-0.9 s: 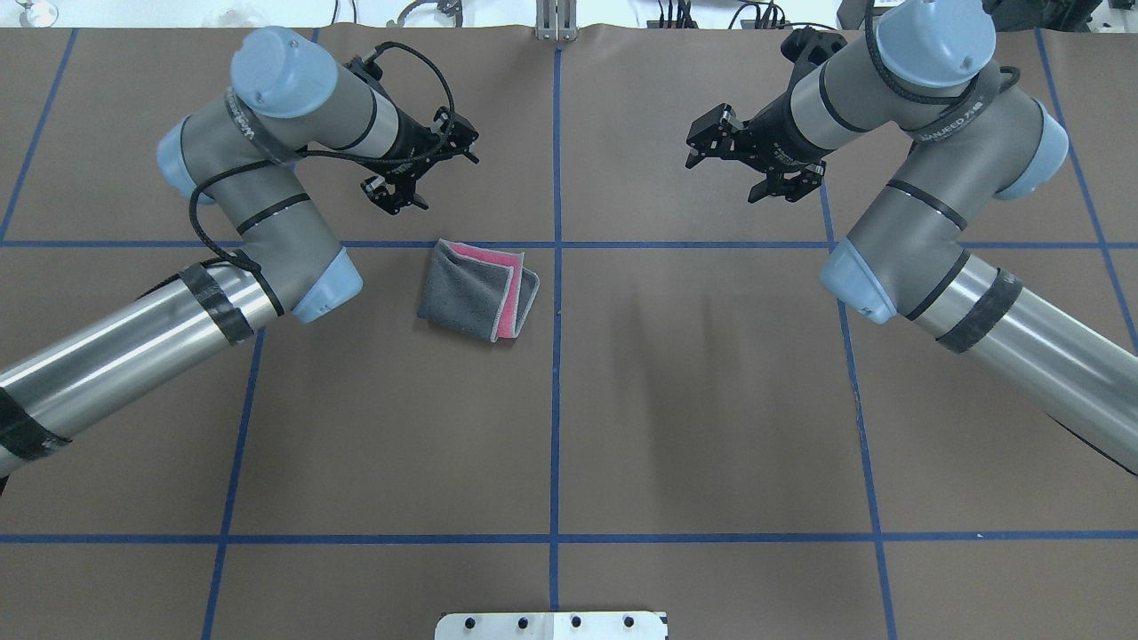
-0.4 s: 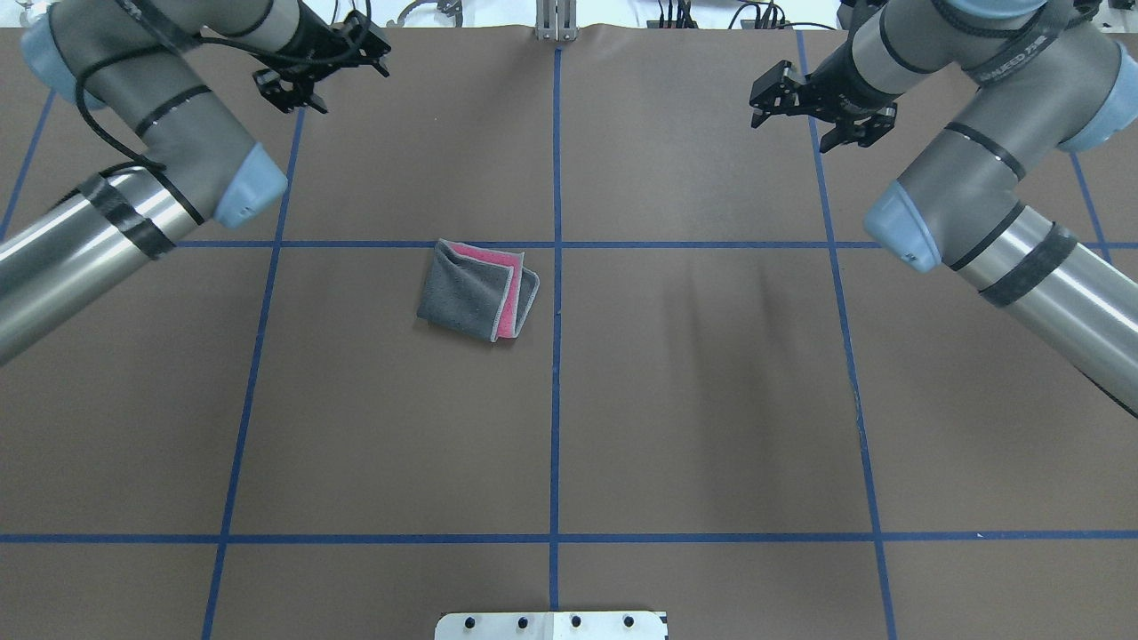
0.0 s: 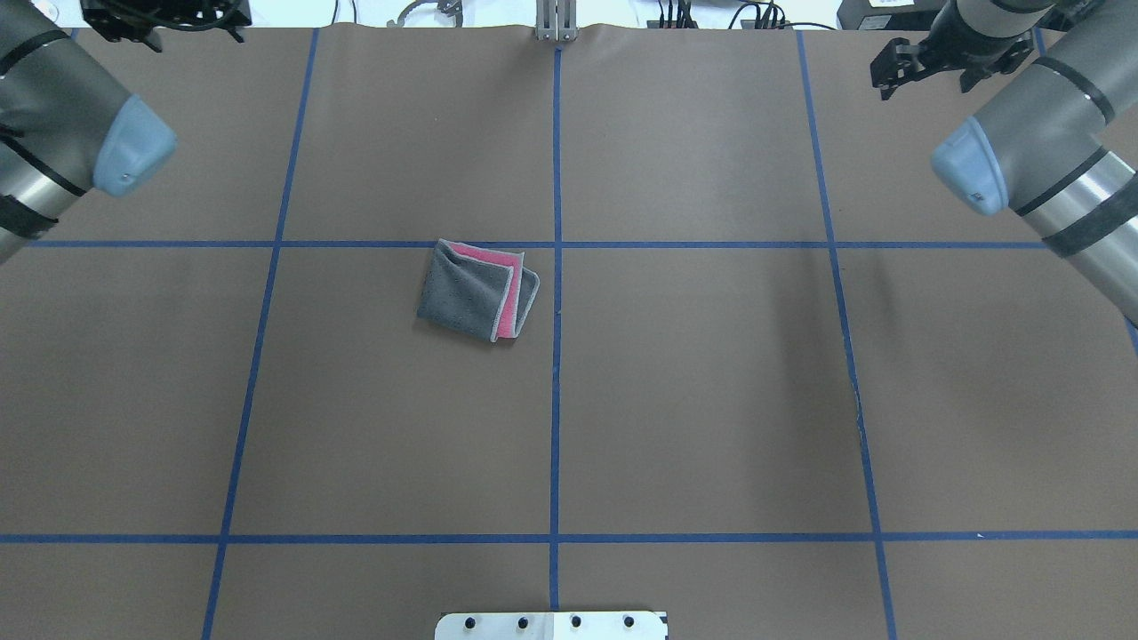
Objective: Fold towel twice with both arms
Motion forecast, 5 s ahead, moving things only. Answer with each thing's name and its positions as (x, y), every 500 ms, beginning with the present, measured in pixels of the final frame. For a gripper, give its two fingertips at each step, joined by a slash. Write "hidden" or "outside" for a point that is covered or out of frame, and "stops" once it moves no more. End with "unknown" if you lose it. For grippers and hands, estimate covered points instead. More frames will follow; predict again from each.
robot's left gripper: (164, 47)/(239, 39) (43, 29)/(130, 34) outside/(63, 101) outside outside outside outside outside outside outside outside
robot's right gripper: (891, 93)/(965, 84) (974, 82)/(1055, 53) (988, 166)/(1062, 136) (1045, 173)/(1118, 158) (1104, 156)/outside (1120, 161)/outside outside outside outside outside outside

